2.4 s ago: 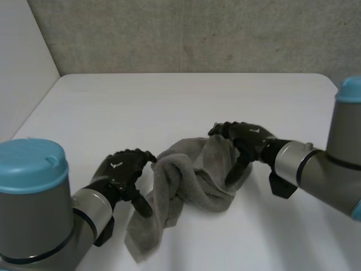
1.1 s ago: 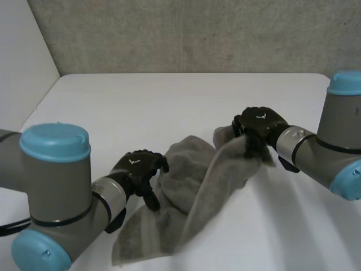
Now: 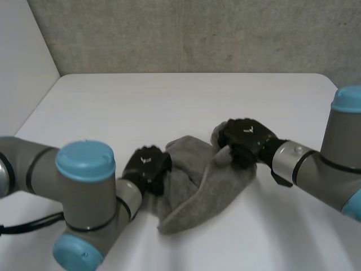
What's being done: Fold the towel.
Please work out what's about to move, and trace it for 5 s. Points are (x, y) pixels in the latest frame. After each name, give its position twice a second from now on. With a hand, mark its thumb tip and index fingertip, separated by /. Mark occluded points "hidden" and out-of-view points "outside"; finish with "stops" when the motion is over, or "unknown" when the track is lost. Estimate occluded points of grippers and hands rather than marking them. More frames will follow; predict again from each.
gray towel: (197, 181) (184, 170) (173, 161) (174, 161) (176, 160) (176, 160) (175, 161) (175, 161) (175, 160) (180, 154) (182, 161)
left robot hand: (159, 193)/(169, 169) (138, 181)/(147, 164) (119, 171)/(126, 155) (117, 191)/(129, 168) (123, 218)/(139, 192) (126, 207)/(136, 191) (124, 202)/(136, 183) (126, 209)/(138, 189) (127, 212)/(138, 192) (127, 193)/(135, 178) (113, 160)/(120, 147)
right robot hand: (235, 159)/(222, 145) (249, 159)/(233, 145) (261, 165)/(242, 145) (263, 179)/(239, 149) (262, 182)/(239, 151) (262, 183)/(238, 152) (262, 183)/(239, 152) (261, 183)/(238, 152) (261, 183)/(238, 152) (262, 181)/(240, 151) (292, 146)/(279, 132)

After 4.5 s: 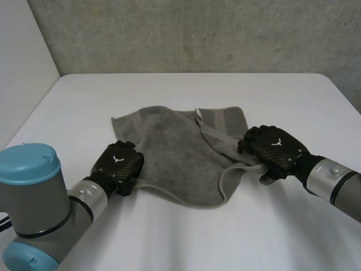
gray towel: (180, 154) (182, 161) (183, 162) (184, 162) (185, 161) (189, 154) (193, 141) (189, 130) (187, 127) (189, 135) (190, 141)
left robot hand: (127, 193)/(135, 178) (113, 160)/(120, 147) (127, 190)/(139, 168) (138, 213)/(153, 184) (135, 208)/(147, 186) (117, 178)/(127, 160) (96, 138)/(103, 121) (99, 138)/(107, 122) (103, 143)/(112, 127) (108, 155)/(117, 140) (116, 164)/(125, 149)
right robot hand: (262, 181)/(240, 151) (292, 146)/(279, 132) (282, 158)/(269, 143) (274, 167)/(261, 152) (275, 165)/(262, 150) (287, 153)/(274, 137) (297, 139)/(284, 122) (280, 142)/(266, 128) (270, 147)/(256, 134) (269, 154)/(256, 140) (266, 159)/(253, 146)

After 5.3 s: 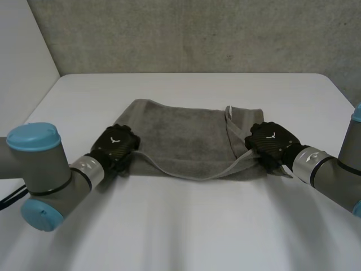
gray towel: (190, 143) (190, 143) (190, 147) (190, 153) (188, 145) (189, 115) (189, 85) (192, 93) (196, 148) (190, 155) (185, 148)
left robot hand: (124, 169)/(134, 152) (116, 164)/(122, 148) (108, 172)/(115, 155) (99, 177)/(106, 161) (94, 167)/(103, 150) (90, 132)/(98, 116) (85, 97)/(94, 82) (79, 99)/(89, 83) (81, 143)/(92, 127) (107, 137)/(116, 124) (113, 132)/(121, 117)
right robot hand: (261, 161)/(249, 148) (262, 164)/(250, 150) (272, 176)/(261, 161) (283, 180)/(276, 170) (291, 156)/(284, 148) (295, 124)/(286, 114) (299, 93)/(288, 79) (312, 92)/(300, 79) (322, 128)/(311, 119) (284, 125)/(272, 115) (274, 125)/(262, 112)

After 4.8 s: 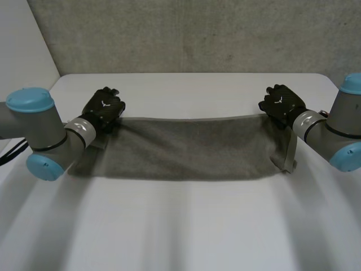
gray towel: (185, 148) (186, 149) (184, 151) (185, 152) (187, 152) (197, 153) (206, 154) (206, 154) (209, 154) (219, 155) (217, 156)
left robot hand: (111, 130)/(119, 116) (116, 135)/(124, 120) (107, 131)/(125, 96) (105, 150)/(126, 111) (104, 176)/(127, 134) (107, 182)/(131, 140) (109, 188)/(135, 145) (110, 188)/(136, 145) (110, 189)/(136, 146) (108, 189)/(134, 146) (107, 185)/(131, 142)
right robot hand: (276, 124)/(263, 110) (272, 128)/(259, 114) (278, 117)/(259, 83) (280, 137)/(267, 110) (280, 164)/(277, 150) (306, 169)/(294, 146) (332, 174)/(311, 142) (327, 166)/(313, 143) (317, 166)/(305, 141) (329, 156)/(326, 140) (264, 116)/(248, 98)

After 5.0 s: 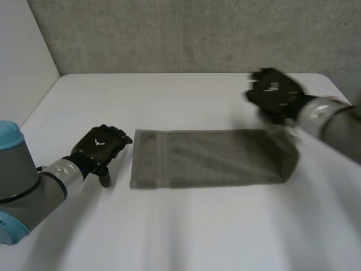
gray towel: (217, 156) (191, 158) (192, 157) (192, 157) (191, 157) (192, 157) (191, 157) (190, 156) (191, 159) (189, 163) (184, 165)
left robot hand: (107, 185)/(131, 142) (86, 155)/(101, 107) (130, 156)/(147, 105) (147, 163)/(158, 118) (141, 159)/(143, 116) (151, 152)/(160, 109) (142, 145)/(149, 103) (134, 152)/(146, 112) (132, 168)/(149, 125) (128, 162)/(141, 112) (137, 151)/(147, 101)
right robot hand: (264, 116)/(248, 98) (134, 162)/(117, 147) (218, 157)/(186, 121) (245, 183)/(218, 147) (248, 191)/(223, 155) (248, 191)/(224, 156) (248, 190)/(224, 156) (248, 187)/(226, 158) (244, 174)/(226, 153) (231, 161)/(216, 134) (222, 163)/(207, 125)

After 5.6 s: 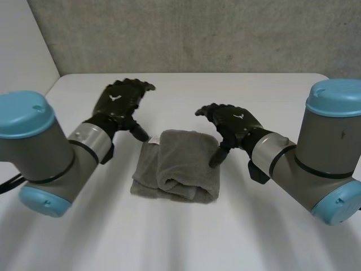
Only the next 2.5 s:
gray towel: (177, 167) (175, 167) (169, 166) (165, 164) (167, 164) (168, 164)
left robot hand: (146, 139)/(154, 89) (174, 167)/(187, 119) (157, 179)/(166, 136) (131, 160)/(134, 114) (114, 122)/(112, 65) (102, 95)/(96, 31)
right robot hand: (213, 165)/(197, 113) (216, 175)/(206, 131) (194, 175)/(187, 133) (207, 157)/(201, 109) (252, 125)/(246, 67) (283, 103)/(276, 38)

